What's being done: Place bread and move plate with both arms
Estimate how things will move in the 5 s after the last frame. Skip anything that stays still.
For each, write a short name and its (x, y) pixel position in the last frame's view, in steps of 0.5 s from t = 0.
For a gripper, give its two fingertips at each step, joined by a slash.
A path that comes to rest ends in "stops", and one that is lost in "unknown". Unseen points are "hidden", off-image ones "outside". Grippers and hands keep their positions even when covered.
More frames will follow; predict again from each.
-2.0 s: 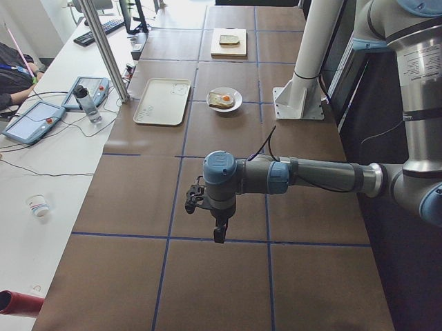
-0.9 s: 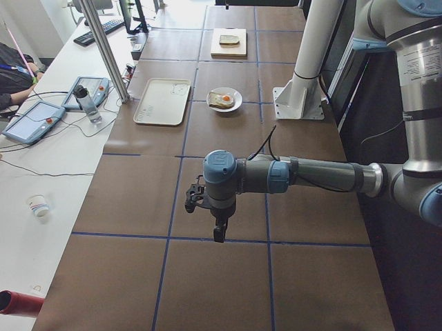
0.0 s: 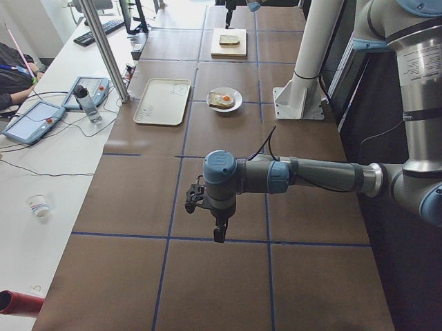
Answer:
plain bread slice: (229, 40) (229, 40) (229, 40) (229, 40) (229, 40) (229, 40) (229, 40) (229, 40) (223, 42) (215, 44) (214, 55)
robot's right gripper: (228, 29)/(229, 27) (231, 35)/(232, 32) (233, 36)/(234, 34) (234, 37)/(234, 35) (234, 38)/(234, 36) (234, 37)/(234, 37) (235, 36)/(235, 36) (233, 30)/(233, 30) (225, 26)/(225, 26) (217, 33)/(217, 33) (219, 52)/(219, 52)

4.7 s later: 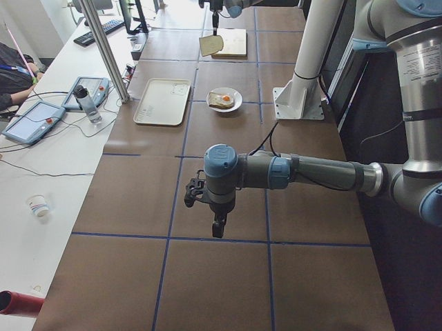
plain bread slice: (211, 46) (216, 64) (220, 82) (222, 94) (222, 96) stops
robot's left gripper: (220, 234)/(226, 210) (220, 233)/(226, 210) (220, 234)/(226, 210) (221, 234)/(226, 210) (221, 234)/(227, 211) (221, 234)/(226, 210) (220, 233)/(225, 209) (217, 227)/(224, 204) (202, 217)/(212, 195) (192, 201)/(203, 181) (198, 175)/(208, 157)
robot's right gripper: (216, 41)/(216, 41) (222, 61)/(222, 61) (227, 79)/(227, 79) (228, 84)/(228, 84) (226, 88)/(226, 88) (225, 89)/(224, 88) (216, 73)/(217, 70) (217, 44)/(215, 37) (228, 17)/(223, 11) (238, 2)/outside (241, 1)/outside

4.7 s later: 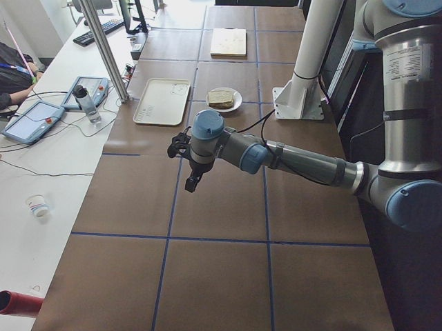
plain bread slice: (221, 97) (221, 97) (221, 97) (221, 97) (221, 97) (221, 97) (221, 95) (221, 92) (215, 82) (207, 71) (188, 78)
round white plate: (224, 100) (224, 100) (224, 100) (224, 100) (224, 100) (224, 99) (224, 97) (224, 95) (219, 84) (212, 72) (191, 80)
toast with fried egg: (221, 100) (221, 100) (221, 100) (221, 100) (221, 100) (221, 100) (221, 98) (221, 96) (215, 85) (207, 74) (187, 82)
robot's left gripper: (193, 190)/(204, 171) (205, 156)/(212, 138) (215, 120)/(218, 103) (217, 112)/(218, 94) (221, 115)/(221, 99) (225, 115)/(224, 102) (225, 107)/(224, 103) (226, 102)/(225, 101) (224, 93)/(223, 92) (212, 83)/(212, 82) (185, 89)/(185, 88)

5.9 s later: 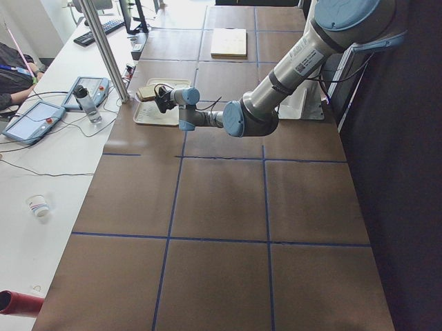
robot's left gripper: (159, 100)/(159, 99) (162, 103)/(158, 93) (169, 102)/(165, 87) (176, 113)/(179, 99) (168, 132)/(179, 121) (185, 183)/(195, 165) (205, 221)/(210, 198) (209, 232)/(213, 209) stops

